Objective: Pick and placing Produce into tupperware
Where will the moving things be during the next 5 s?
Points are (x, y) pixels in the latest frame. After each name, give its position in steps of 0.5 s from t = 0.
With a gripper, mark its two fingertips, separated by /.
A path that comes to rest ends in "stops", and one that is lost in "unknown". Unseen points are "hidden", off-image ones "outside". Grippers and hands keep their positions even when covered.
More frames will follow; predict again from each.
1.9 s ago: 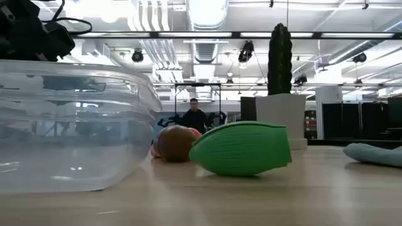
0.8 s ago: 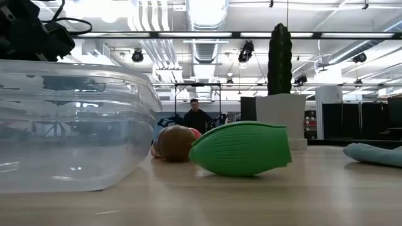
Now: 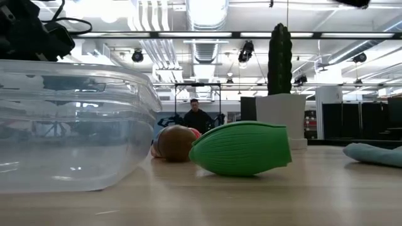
green toy corn: (241, 149) (241, 149) (241, 149) (241, 149) (241, 149) (236, 144) (224, 132) (161, 38) (111, 35) (71, 94) (39, 141)
clear plastic container: (73, 126) (73, 126) (73, 126) (73, 126) (73, 126) (73, 126) (73, 126) (67, 125) stops
robot's right gripper: outside (294, 11)/(283, 42) (225, 40)/(227, 69) (245, 98)/(251, 109) (234, 127)/(243, 133) (229, 166)/(239, 157) (208, 140)/(219, 140) (149, 9)/(168, 36) (51, 8)/(85, 43) (30, 65)/(75, 98) (87, 12)/(121, 49)

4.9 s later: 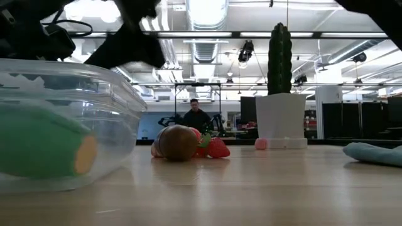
brown kiwi: (177, 143) (177, 143) (177, 143) (181, 144) (182, 143) (184, 143) (186, 143) (190, 127) (171, 80) (124, 56) (100, 87)
robot's right gripper: (35, 19)/(86, 70) (184, 70)/(187, 77) (171, 120)/(169, 116) (176, 148)/(175, 139) (188, 160)/(184, 148) (175, 145)/(174, 135) (180, 149)/(180, 141) (187, 147)/(187, 141) (169, 65)/(178, 81) (99, 40)/(120, 72) (61, 52)/(93, 89)

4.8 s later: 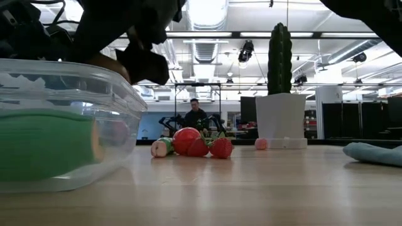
brown kiwi: (100, 77) (100, 103) (100, 128) (98, 138) stops
small pale pink fruit: (160, 149) (160, 149) (160, 149) (160, 149) (160, 149) (160, 149) (162, 148) (163, 77) (143, 56) (92, 57) hidden
robot's right gripper: (71, 62)/(99, 93) (96, 42)/(121, 67) (169, 116)/(166, 113) (171, 138)/(165, 133) (166, 149)/(161, 144) (162, 158)/(158, 152) (164, 157)/(162, 154) (163, 81)/(162, 82) (141, 58)/(140, 66) (86, 63)/(94, 75) (99, 42)/(118, 58)

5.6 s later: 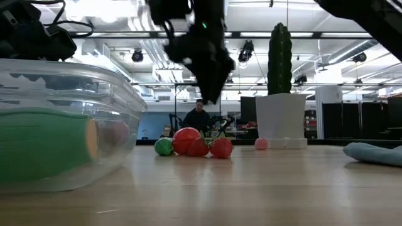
small round pink fruit: (261, 144) (261, 144) (261, 144) (261, 144) (261, 144) (261, 144) (261, 144) (262, 144) (251, 133) (212, 78) (148, 25)
robot's right gripper: (209, 106)/(217, 105) (244, 123)/(238, 118) (266, 110)/(258, 109) (271, 119)/(260, 118) (265, 131)/(255, 129) (262, 141)/(252, 137) (267, 146)/(259, 142) (267, 147)/(262, 144) (262, 140)/(258, 138) (213, 89)/(212, 91) (135, 16)/(142, 31)

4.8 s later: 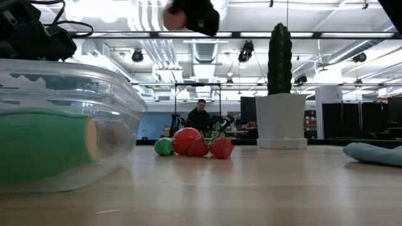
small round pink fruit: (175, 19) (108, 34) (96, 123) (100, 153) stops
large red strawberry: (221, 148) (221, 148) (221, 148) (221, 148) (221, 148) (221, 148) (216, 142) (183, 97) (110, 10) (77, 38) hidden
dark red strawberry: (198, 148) (198, 148) (198, 148) (198, 148) (198, 148) (198, 148) (196, 147) (189, 146) stops
robot's right gripper: (172, 19)/(175, 31) (100, 49)/(111, 66) (51, 26)/(83, 68) (210, 89)/(226, 93) (217, 137)/(236, 135) (214, 153)/(230, 150) (217, 154)/(227, 153) (187, 105)/(198, 109) (100, 10)/(116, 33) (53, 33)/(87, 70) (166, 84)/(187, 95)

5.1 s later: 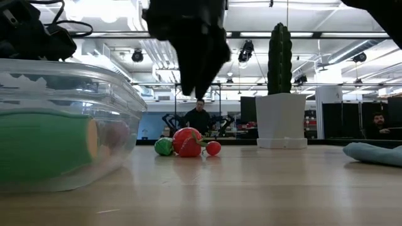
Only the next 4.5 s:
small round pink fruit: (99, 154) (99, 154) (99, 154) (99, 154) (99, 154) (99, 154) (99, 154) (99, 154) (109, 150) (108, 151)
red cherry: (213, 148) (213, 148) (213, 148) (213, 148) (215, 140) (214, 112) (157, 47) (44, 27) hidden hidden
robot's right gripper: (188, 94)/(199, 97) (221, 131)/(216, 128) (217, 146)/(213, 142) (216, 156)/(214, 151) (211, 151)/(211, 149) (215, 128)/(216, 128) outside (17, 13)/(43, 45) (104, 37)/(129, 62) (186, 111)/(205, 115)

